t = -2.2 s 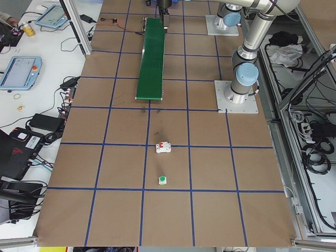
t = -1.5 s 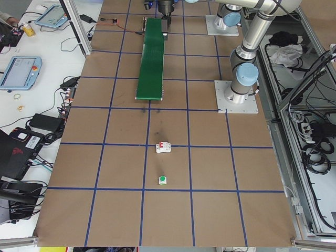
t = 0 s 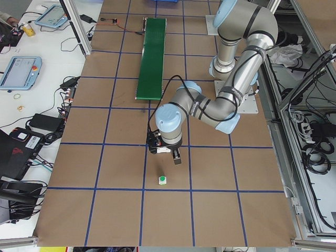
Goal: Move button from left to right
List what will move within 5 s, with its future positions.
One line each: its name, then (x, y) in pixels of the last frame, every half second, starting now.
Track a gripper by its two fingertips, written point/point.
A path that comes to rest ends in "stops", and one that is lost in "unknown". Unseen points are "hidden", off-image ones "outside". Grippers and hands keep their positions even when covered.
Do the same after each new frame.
white push button with green cap: (163, 180) (163, 180) (163, 180) (163, 180) (163, 180) (163, 180) (163, 181) (162, 181) (160, 175) (155, 159) (150, 142)
robot's left gripper: (177, 160)/(173, 142) (170, 181)/(167, 163) (163, 185)/(162, 167) (160, 185)/(162, 167) (160, 185)/(162, 168) (160, 186)/(163, 169) (159, 187)/(162, 173) (161, 182)/(162, 179) (163, 181)/(163, 181) (163, 171)/(163, 171) (150, 142)/(150, 142)

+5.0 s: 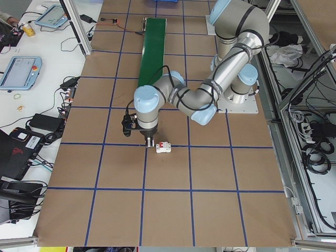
white push button with green cap: (150, 142) (156, 103) (154, 85) (151, 76) (150, 77) (149, 78) (148, 80) (148, 81) (148, 81) hidden hidden
robot's left gripper: (149, 141)/(149, 141) (156, 99)/(156, 99) (158, 79)/(158, 79) (150, 75)/(150, 75) (150, 76)/(150, 76) (148, 79)/(148, 79) (147, 81)/(147, 81) (148, 81)/(147, 81) (154, 81)/(142, 79) (154, 81)/(141, 79) (154, 85)/(142, 81)

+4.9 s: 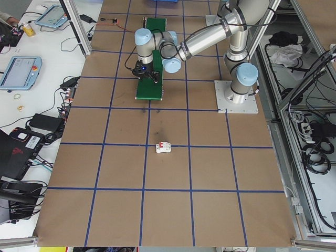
white push button with green cap: hidden (151, 59) (151, 55) (152, 48) (152, 42) (153, 35) (154, 29) (154, 23) (155, 16) hidden hidden
robot's left gripper: (154, 85)/(142, 82) (153, 78)/(143, 70) (160, 52)/(154, 42) (160, 24)/(157, 14) (158, 17)/(156, 6) (155, 13)/(154, 2) stops
robot's right gripper: outside (159, 5)/outside (155, 19)/(155, 13) (153, 19)/(154, 14) (153, 19)/(155, 15) (152, 21)/(154, 17) (152, 27)/(153, 25) (152, 24)/(152, 24) (153, 16)/(153, 16) outside outside

